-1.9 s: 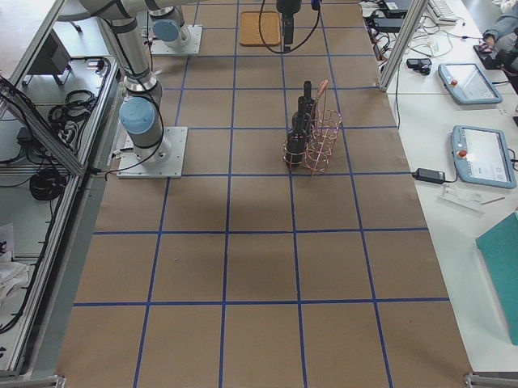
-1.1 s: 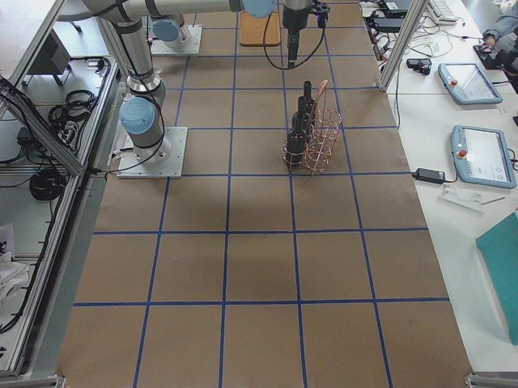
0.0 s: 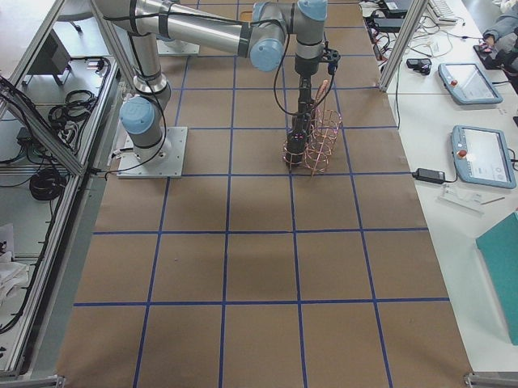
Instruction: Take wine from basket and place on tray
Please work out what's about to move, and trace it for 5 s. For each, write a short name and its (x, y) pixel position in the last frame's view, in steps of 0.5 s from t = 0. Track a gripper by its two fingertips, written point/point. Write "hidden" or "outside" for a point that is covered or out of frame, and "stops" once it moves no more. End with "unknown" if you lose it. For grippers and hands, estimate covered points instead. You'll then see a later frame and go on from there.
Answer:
dark wine bottle: (300, 126) (300, 126) (301, 124) (303, 117) (301, 105) (291, 83) (282, 61) (276, 52) (272, 47) stops
robot's right gripper: (305, 92)/(303, 107) (305, 96)/(303, 109) (304, 102)/(303, 111) (307, 101)/(307, 107) (310, 82)/(309, 88) (296, 51)/(295, 57) (284, 30)/(282, 35) (277, 22)/(274, 27) (275, 19)/(272, 24) stops

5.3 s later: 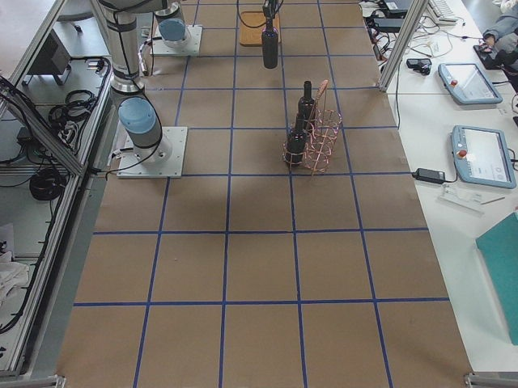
dark wine bottle: (270, 44) (270, 48) (270, 52) (270, 56) stops
robot's left gripper: outside outside outside outside outside outside outside outside outside outside/(271, 8) (278, 14)/(274, 25)
robot's right gripper: (273, 20)/(270, 25) (273, 22)/(271, 26) (273, 28)/(271, 32) (271, 33)/(269, 36) (271, 34)/(268, 37) (270, 34)/(268, 38) (272, 30)/(267, 39) (279, 25)/(274, 37) (286, 32)/(284, 45) (293, 42)/(292, 55) (292, 44)/(291, 59)

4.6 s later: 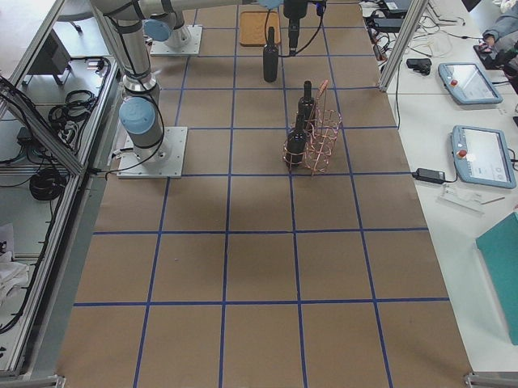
dark wine bottle: (270, 57) (270, 57) (270, 57) (270, 57) (270, 57) (270, 57) (275, 42) (280, 26) (282, 13) (270, 9) (267, 11)
robot's left gripper: outside/(272, 10) (278, 17)/(274, 28) (279, 27)/(276, 38) (276, 31)/(273, 41) (274, 35)/(272, 40) (274, 36)/(273, 41) (275, 34)/(274, 38) (286, 8)/(285, 12) outside outside outside

